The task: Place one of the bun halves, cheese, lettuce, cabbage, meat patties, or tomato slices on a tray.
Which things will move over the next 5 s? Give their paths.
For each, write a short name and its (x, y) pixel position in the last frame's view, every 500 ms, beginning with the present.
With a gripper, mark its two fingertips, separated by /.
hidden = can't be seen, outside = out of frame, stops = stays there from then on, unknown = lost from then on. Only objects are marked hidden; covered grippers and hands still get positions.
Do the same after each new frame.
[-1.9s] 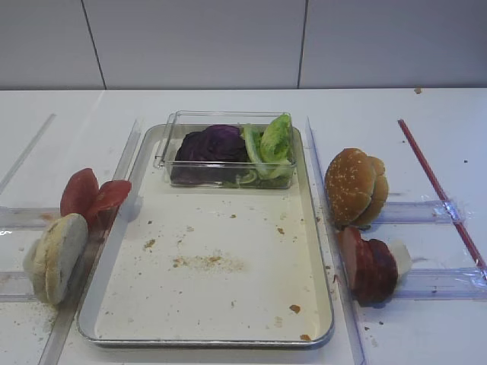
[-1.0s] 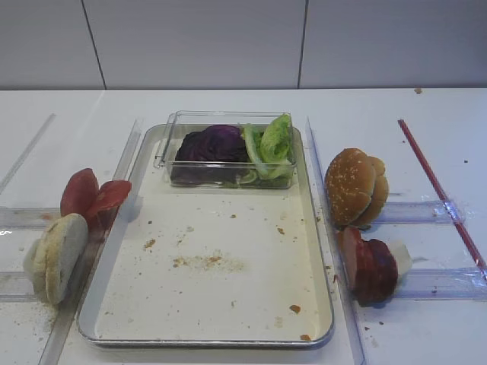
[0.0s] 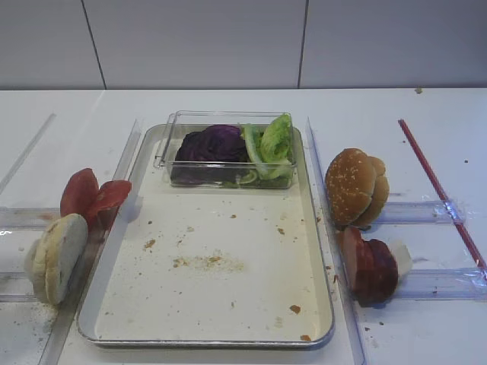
pale bun half: (66, 259) (66, 259) (66, 259) (68, 260) (70, 261) (71, 260) (68, 259) (60, 257) (65, 249) (73, 229) (87, 215)
robot's left gripper: outside outside (17, 228)/(61, 230) (43, 246)/(86, 248) (61, 244)/(102, 246) (66, 243)/(107, 244) (71, 242)/(110, 244) (53, 243)/(77, 247) (60, 241)/(66, 242) (66, 222)/(72, 223) (77, 200)/(82, 200)

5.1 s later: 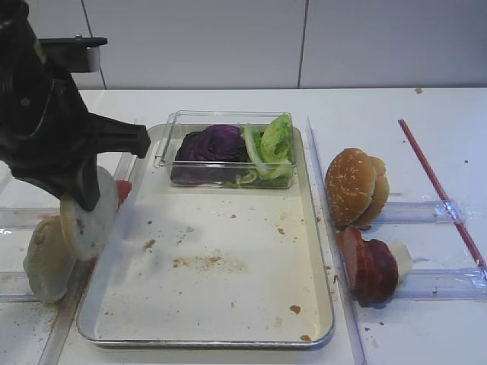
pale bun half: (89, 213) (157, 216) (199, 230) (212, 231) (225, 232) (232, 240) (238, 248) (240, 251) stops
robot's left gripper: (85, 203)/(90, 203) (158, 195)/(163, 195) (213, 215)/(217, 214) (219, 226)/(222, 225) (220, 227)/(223, 226) (215, 231)/(228, 227) (203, 237)/(228, 229) (202, 239)/(227, 231) (172, 228)/(199, 224) (162, 189)/(190, 186) (115, 149)/(144, 149)

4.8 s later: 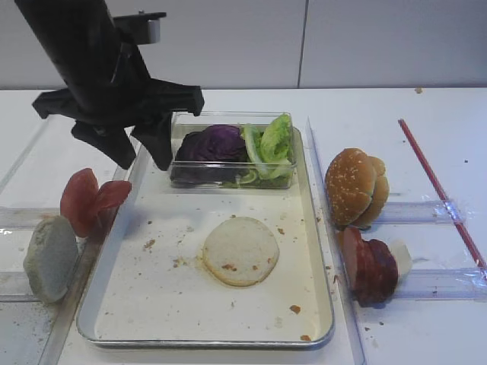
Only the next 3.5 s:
robot's left gripper: (136, 165)/(165, 165) (56, 136)/(87, 135) outside/(0, 157) outside outside stops

